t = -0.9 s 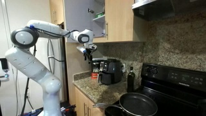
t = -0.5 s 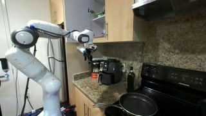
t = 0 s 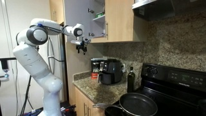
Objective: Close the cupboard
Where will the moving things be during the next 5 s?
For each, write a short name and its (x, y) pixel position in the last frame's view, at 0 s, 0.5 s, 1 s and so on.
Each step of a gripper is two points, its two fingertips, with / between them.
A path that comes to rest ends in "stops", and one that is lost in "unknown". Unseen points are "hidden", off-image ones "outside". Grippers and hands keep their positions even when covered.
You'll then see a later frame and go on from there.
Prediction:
gripper: (85, 54)/(79, 53) (75, 38)/(68, 38) (67, 29)/(59, 30) (65, 27)/(58, 27) (65, 25)/(57, 26) (71, 27)/(64, 27) (72, 21)/(66, 23) (85, 17)/(80, 20) (74, 24)/(68, 25) (54, 21)/(47, 20) (63, 26)/(57, 27)

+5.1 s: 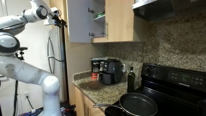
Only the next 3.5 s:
light wooden cupboard door: (79, 21) (79, 21) (80, 21) (86, 21) (92, 21) (94, 21) (95, 21) (96, 21)
gripper: (67, 27)/(61, 27) (73, 29)/(68, 30) (78, 29)/(73, 30) (85, 25)/(81, 27) (97, 23)/(95, 26) (85, 28)/(82, 29) stops

